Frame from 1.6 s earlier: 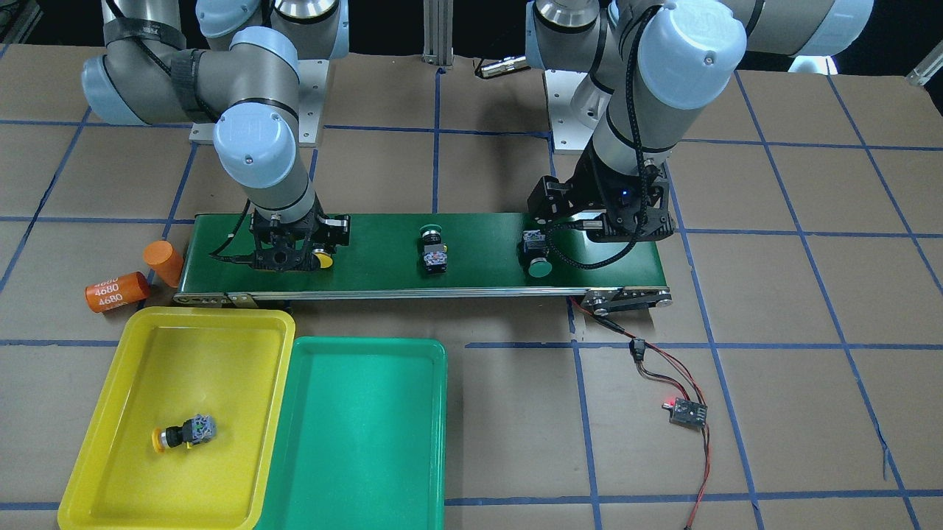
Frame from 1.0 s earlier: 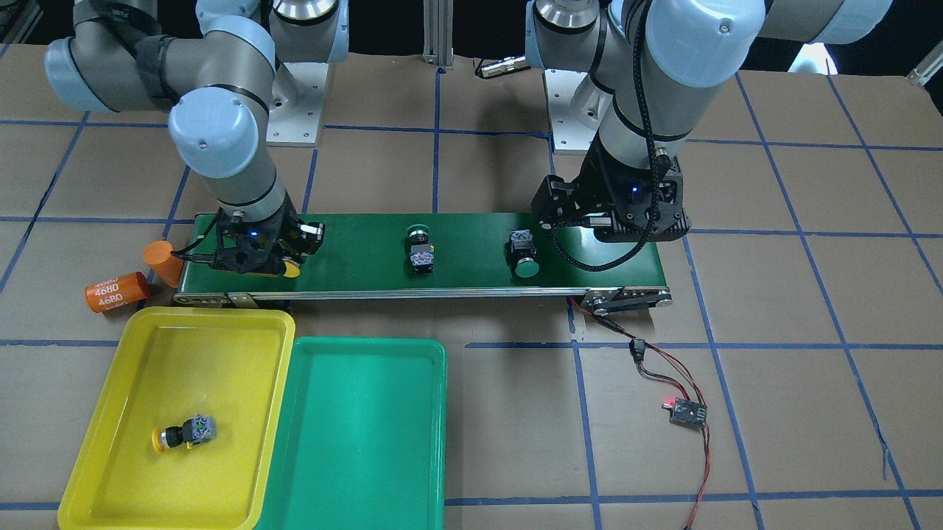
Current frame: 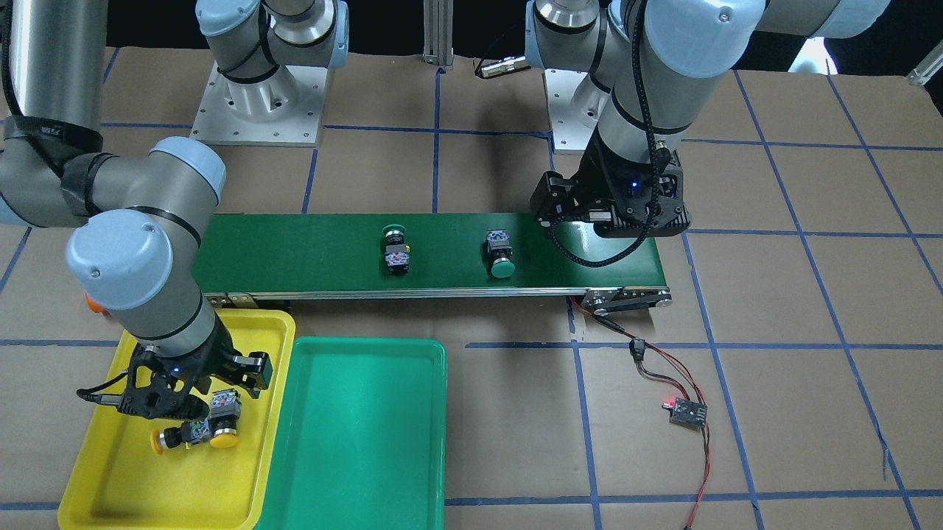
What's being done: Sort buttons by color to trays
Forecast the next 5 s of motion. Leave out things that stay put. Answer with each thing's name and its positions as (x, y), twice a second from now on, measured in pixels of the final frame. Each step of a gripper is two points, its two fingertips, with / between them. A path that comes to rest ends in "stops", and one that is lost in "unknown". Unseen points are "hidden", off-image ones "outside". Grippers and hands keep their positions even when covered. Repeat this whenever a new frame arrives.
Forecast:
green-capped push button: (395, 249) (385, 249) (375, 249) (364, 250) (352, 252) (338, 255) (328, 260) (331, 305) (340, 367) (345, 403) (344, 412)
green-capped push button: (500, 253) (490, 253) (480, 253) (469, 254) (457, 255) (443, 255) (433, 255) (422, 255) (411, 255) (400, 255) (389, 255)
robot's right gripper: (254, 390)/(209, 386) (256, 322)/(189, 317) (283, 255)/(221, 252) (340, 264)/(282, 263) (369, 259)/(314, 259) (363, 250)/(313, 250) (336, 260)/(313, 259) (331, 303)/(304, 303) (339, 361)/(310, 362) (367, 368)/(307, 372) (365, 300)/(308, 297)

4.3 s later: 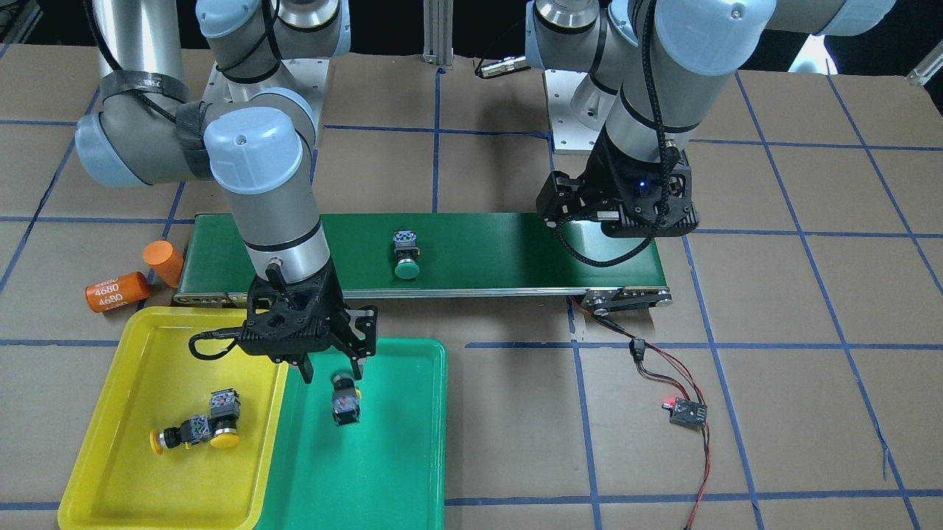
green-capped push button: (345, 399) (344, 408) (344, 417) (343, 425) (343, 425) (343, 425) (343, 425) (343, 425) (343, 425) (334, 432) (321, 441)
green-capped push button: (405, 255) (394, 255) (384, 256) (373, 256) (358, 257) (343, 257) (328, 258) (327, 296) (327, 336) (351, 358) (383, 373)
robot's right gripper: (353, 375)/(315, 377) (368, 342)/(306, 344) (364, 274)/(311, 269) (363, 254)/(309, 246) (378, 245)/(326, 238) (374, 246)/(324, 238) (345, 250)/(320, 246) (340, 259)/(315, 256) (345, 315)/(315, 313) (363, 360)/(332, 360) (371, 355)/(317, 355)

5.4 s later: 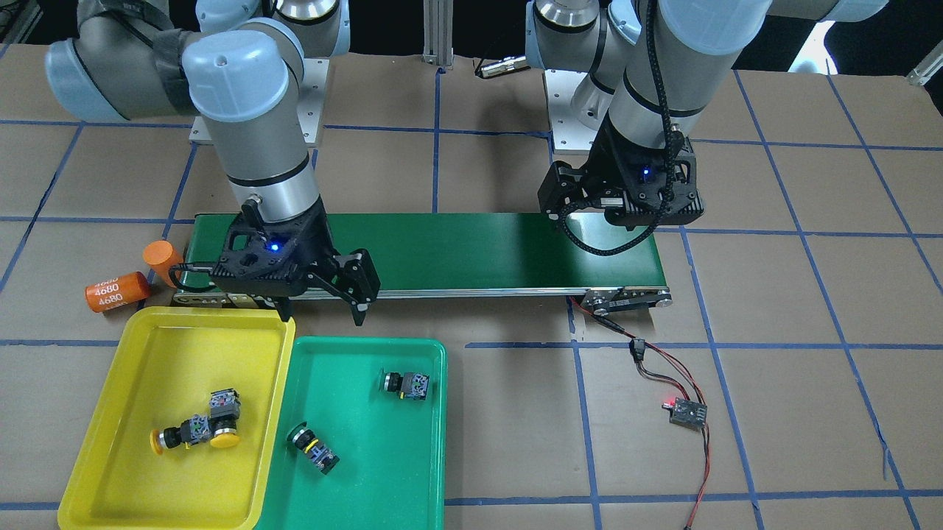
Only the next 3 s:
robot's right gripper: (350, 309)/(285, 303) (302, 221)/(237, 211) (261, 174)/(195, 165) (252, 162)/(184, 154) stops

